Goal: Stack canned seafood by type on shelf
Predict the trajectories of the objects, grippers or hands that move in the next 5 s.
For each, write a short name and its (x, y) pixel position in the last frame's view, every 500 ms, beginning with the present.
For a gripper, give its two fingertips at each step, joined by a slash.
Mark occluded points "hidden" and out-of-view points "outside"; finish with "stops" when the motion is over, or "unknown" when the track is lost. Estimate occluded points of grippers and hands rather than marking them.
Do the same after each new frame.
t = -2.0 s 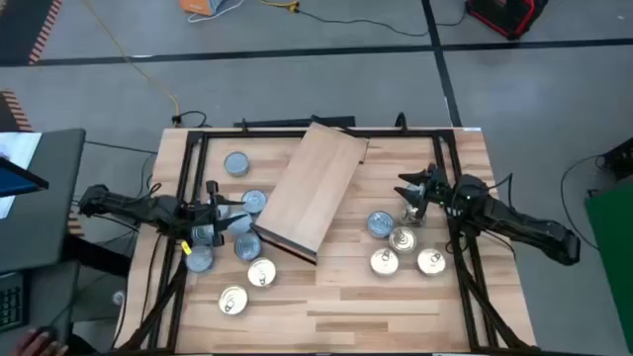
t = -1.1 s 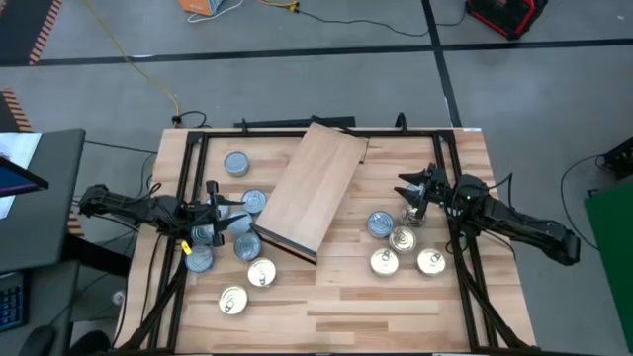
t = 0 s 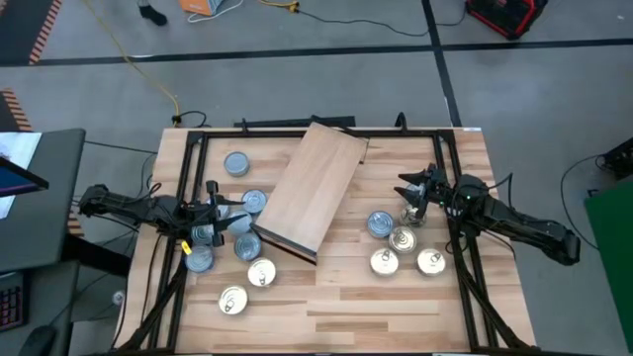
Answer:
robot's left gripper: (248, 207)/(249, 217) (248, 210)/(248, 220) (248, 215)/(248, 224) (248, 230)/(245, 238) (246, 225)/(244, 233) (243, 212)/(242, 221) (243, 211)/(242, 220) (244, 205)/(245, 213) (244, 207)/(244, 215) (244, 209)/(243, 218) (244, 216)/(243, 225)
robot's right gripper: (394, 188)/(398, 176) (394, 188)/(398, 176) (394, 188)/(398, 176) (394, 188)/(398, 176) (396, 184)/(399, 175) (393, 186)/(398, 179) (378, 200)/(386, 189) (375, 198)/(382, 186) (372, 217)/(378, 203) (379, 237)/(384, 223) (381, 255)/(384, 246)

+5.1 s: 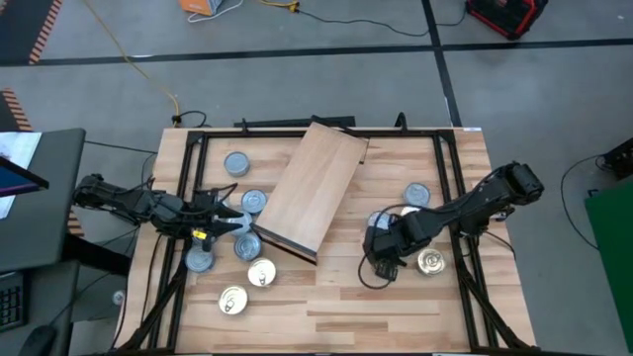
gold-lidded blue seafood can: (384, 262) (384, 262) (384, 262) (384, 262) (396, 266) (395, 266) hidden hidden hidden (404, 259) hidden
robot's right gripper: (383, 259)/(385, 250) (390, 271)/(391, 263) (393, 270)/(395, 262) (396, 269)/(399, 262) (403, 271)/(407, 264) (403, 271)/(406, 262) (388, 270)/(387, 245) (403, 271)/(390, 249) (409, 268)/(398, 246) (404, 258)/(418, 240) (400, 260)/(421, 242)

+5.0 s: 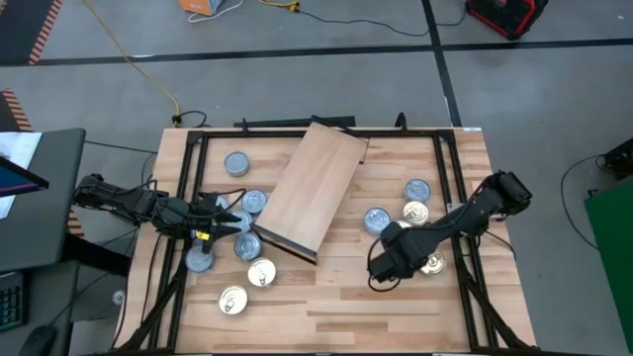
gold-lidded blue seafood can: hidden hidden hidden hidden hidden (346, 194) (337, 186) (330, 189) (329, 196) stops
robot's left gripper: (241, 220)/(241, 229) (241, 224)/(240, 233) (242, 220)/(242, 228) (251, 228)/(250, 238) (255, 238)/(251, 249) (272, 190)/(273, 201) (287, 178)/(288, 188) (288, 173)/(290, 184) (290, 177)/(291, 190) (290, 184)/(291, 196) (289, 191)/(288, 203)
robot's right gripper: (400, 260)/(421, 242) (398, 267)/(420, 255) (401, 265)/(419, 253) (397, 270)/(407, 260) (378, 257)/(385, 244) (358, 208)/(363, 195) (338, 184)/(342, 171) (328, 198)/(330, 182) (320, 206)/(323, 188) (356, 192)/(362, 175) (340, 205)/(343, 188)

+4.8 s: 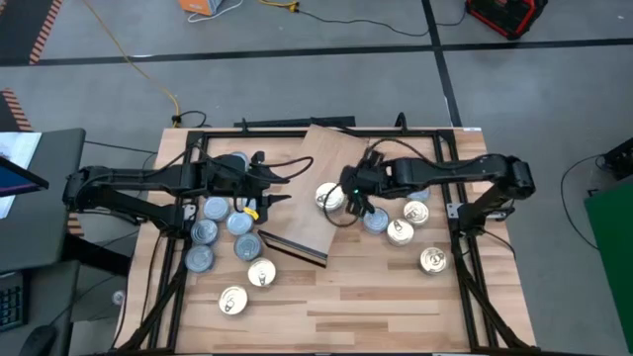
gold-lidded blue seafood can: (329, 197) (321, 205) (312, 214) (305, 221) stops
gold-lidded blue and pink can: (400, 232) (400, 232) (400, 232) (400, 232) (400, 232) hidden (400, 232) hidden (385, 257) (385, 257) (396, 258)
robot's left gripper: (290, 183)/(291, 196) (287, 198)/(286, 210) (287, 198)/(286, 210) (282, 202)/(279, 215) (266, 210)/(265, 223) (263, 217)/(261, 230) stops
robot's right gripper: (348, 189)/(354, 173) (336, 178)/(343, 162) (325, 197)/(328, 180) (358, 204)/(363, 187) (382, 229)/(385, 215) (400, 242)/(403, 230) (390, 261)/(391, 250) (383, 260)/(386, 250) (397, 252)/(400, 243) (396, 251)/(399, 245) (406, 244)/(406, 243)

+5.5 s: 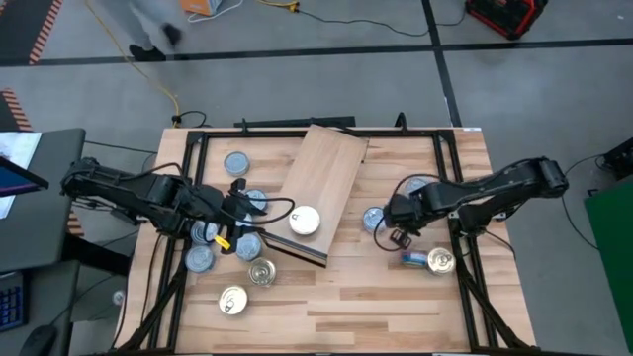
gold-lidded blue and pink can: (414, 259) hidden hidden hidden hidden hidden hidden (380, 240) (349, 230) (319, 215) (310, 206)
robot's left gripper: (266, 216)/(265, 229) (267, 213)/(266, 226) (271, 215)/(270, 228) (270, 206)/(271, 224) (268, 210)/(268, 228) (268, 215)/(266, 233) (268, 215)/(266, 233) (271, 211)/(270, 229) (274, 202)/(275, 220) (284, 208)/(282, 226) (295, 195)/(295, 223)
robot's right gripper: (405, 227)/(407, 224) (403, 257)/(409, 238) (413, 266)/(417, 241) (412, 264)/(414, 241) (410, 262)/(411, 242) (411, 263)/(412, 246) (415, 264)/(416, 247) (405, 253)/(406, 239) (349, 240)/(349, 224) (320, 219)/(319, 203) (313, 211)/(313, 194)

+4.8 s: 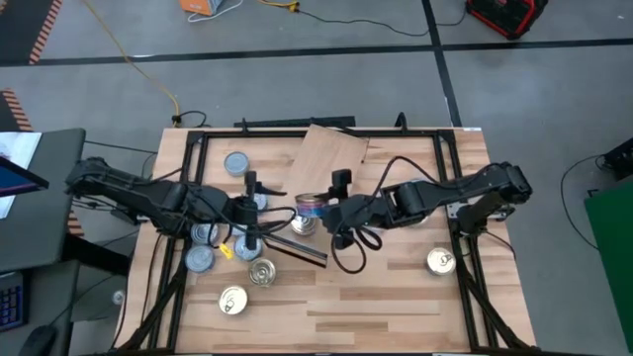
robot's left gripper: (287, 196)/(287, 221) (300, 188)/(302, 216) (302, 197)/(302, 212) (296, 202)/(295, 216) (309, 206)/(306, 218) (306, 201)/(303, 214) (306, 202)/(302, 218) (305, 202)/(301, 218) (304, 204)/(300, 221) (309, 207)/(303, 226) (288, 200)/(285, 223)
robot's right gripper: (316, 212)/(315, 196) (311, 210)/(311, 194) (309, 217)/(310, 197) (321, 216)/(323, 190) (336, 204)/(341, 179) (338, 212)/(343, 187) (338, 213)/(343, 188) (338, 214)/(342, 189) (337, 215)/(342, 190) (337, 215)/(342, 191) (338, 220)/(342, 194)

